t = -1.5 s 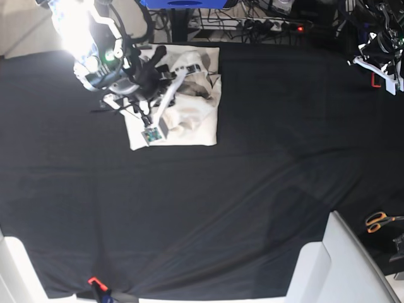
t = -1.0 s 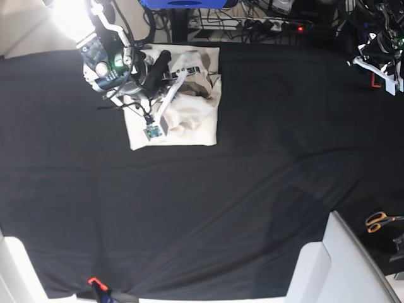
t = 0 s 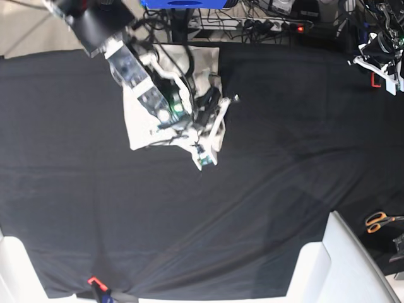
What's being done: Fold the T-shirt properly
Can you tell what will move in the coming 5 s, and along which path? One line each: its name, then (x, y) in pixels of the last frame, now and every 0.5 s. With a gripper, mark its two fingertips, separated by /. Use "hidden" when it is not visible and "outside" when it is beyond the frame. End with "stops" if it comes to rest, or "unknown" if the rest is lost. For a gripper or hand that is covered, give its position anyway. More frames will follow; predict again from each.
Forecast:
white T-shirt: (174, 97) (174, 97) (175, 97) (175, 97) (176, 96) (178, 96) (178, 96) (178, 96) (180, 95) (187, 92) (194, 105)
robot's left gripper: (362, 71)/(362, 71) (361, 71)/(361, 71) (361, 71)/(361, 71) (362, 72)/(362, 72) (347, 77)/(347, 77) (326, 106)/(326, 106) (305, 110)/(292, 110) (252, 111)/(229, 108) (197, 103)/(173, 92) (187, 96)/(184, 95) (228, 105)/(226, 101)
robot's right gripper: (209, 127)/(208, 127) (223, 129)/(223, 129) (170, 86)/(169, 86) (185, 79)/(185, 79) (202, 73)/(202, 73) (214, 65)/(214, 65) (154, 118)/(154, 118) (153, 115)/(152, 116) (151, 116)/(151, 117) (71, 129)/(71, 129) (77, 129)/(77, 129)

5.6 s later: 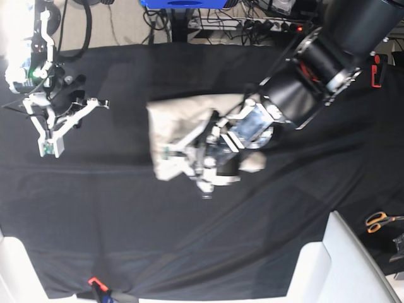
white T-shirt: (202, 134) (192, 132) (189, 131) (190, 137) (190, 140) (190, 140) (190, 140) (190, 140) (192, 136) stops
robot's left gripper: (200, 153)/(200, 148) (181, 148)/(182, 143) (189, 149)/(189, 144) (188, 184)/(191, 147) (190, 241)/(187, 199) (193, 118)/(193, 118) (193, 110)/(193, 110) (209, 111)/(209, 111) (225, 94)/(225, 94) (308, 97)/(308, 97) (345, 81)/(345, 81)
robot's right gripper: (78, 129)/(77, 129) (78, 126)/(78, 126) (78, 127)/(78, 127) (78, 127)/(78, 127) (94, 128)/(93, 128) (98, 127)/(97, 127) (98, 126)/(97, 126) (98, 123)/(97, 123) (98, 124)/(98, 124) (127, 123)/(127, 123) (153, 128)/(153, 128)

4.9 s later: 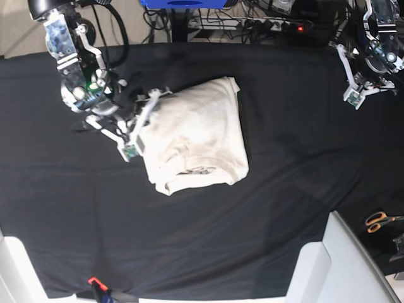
white T-shirt: (192, 136) (192, 136) (192, 136) (192, 135) (193, 134) (193, 133) (192, 133) (192, 133) (192, 133) (193, 132) (203, 126)
robot's left gripper: (348, 82)/(348, 82) (344, 82)/(344, 82) (343, 83)/(343, 83) (248, 118)/(248, 118) (219, 94)/(219, 94) (243, 86)/(243, 86) (256, 84)/(238, 78) (246, 80)/(221, 68) (235, 94)/(212, 87) (227, 92)/(224, 92) (242, 88)/(239, 87)
robot's right gripper: (147, 126)/(147, 126) (148, 120)/(147, 120) (143, 128)/(143, 128) (141, 138)/(141, 138) (118, 133)/(118, 133) (112, 134)/(111, 134) (110, 127)/(110, 127) (109, 120)/(109, 120) stops

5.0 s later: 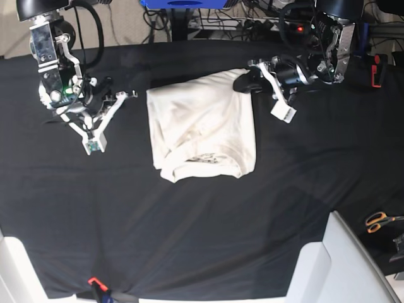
white T-shirt: (203, 126) (201, 125) (203, 122) (207, 119) (209, 118) (209, 118) (209, 119) stops
robot's left gripper: (242, 88)/(239, 87) (235, 86)/(232, 85) (243, 87)/(240, 84) (249, 87)/(246, 85) (262, 97)/(246, 81) (293, 134)/(274, 119) (241, 82)/(241, 81) (254, 81)/(254, 81) (256, 81)/(256, 81) (256, 77)/(256, 77) (261, 86)/(261, 85)
robot's right gripper: (111, 120)/(111, 120) (111, 119)/(111, 119) (111, 119)/(111, 119) (111, 119)/(111, 119) (115, 119)/(115, 119) (131, 123)/(131, 123) (153, 145)/(152, 145) (178, 144)/(178, 144) (184, 145)/(184, 145) (176, 167)/(176, 167) (182, 143)/(182, 144)

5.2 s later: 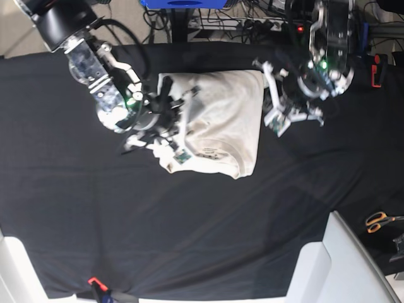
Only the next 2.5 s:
robot's left gripper: (267, 106)/(267, 106) (267, 99)/(267, 99) (268, 98)/(268, 98) (280, 44)/(279, 44) outside outside
robot's right gripper: (184, 132)/(184, 132) (191, 116)/(191, 116) (169, 111)/(168, 111) (121, 79)/(121, 79) outside outside

